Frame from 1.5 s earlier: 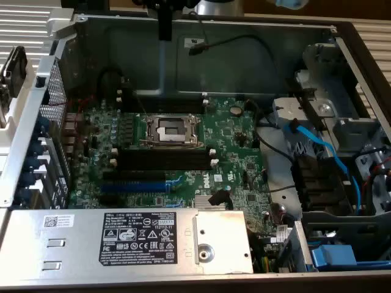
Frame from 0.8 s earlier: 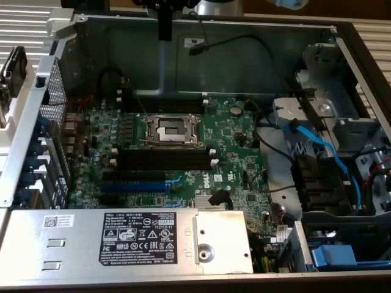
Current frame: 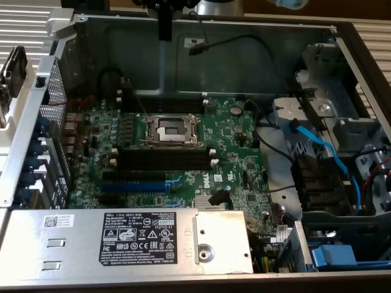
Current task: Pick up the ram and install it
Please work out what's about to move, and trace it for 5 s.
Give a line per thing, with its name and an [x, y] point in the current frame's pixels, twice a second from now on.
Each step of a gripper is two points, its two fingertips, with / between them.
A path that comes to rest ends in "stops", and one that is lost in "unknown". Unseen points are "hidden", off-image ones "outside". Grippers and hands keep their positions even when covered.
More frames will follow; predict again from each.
gripper: [164, 35]/[164, 35] [164, 29]/[163, 29] [151, 27]/[151, 27] [136, 25]/[136, 25] [120, 24]/[120, 24] [104, 23]/[104, 23] [84, 22]/[84, 22] [64, 22]/[63, 22] [43, 21]/[43, 21] [22, 20]/[21, 20] outside

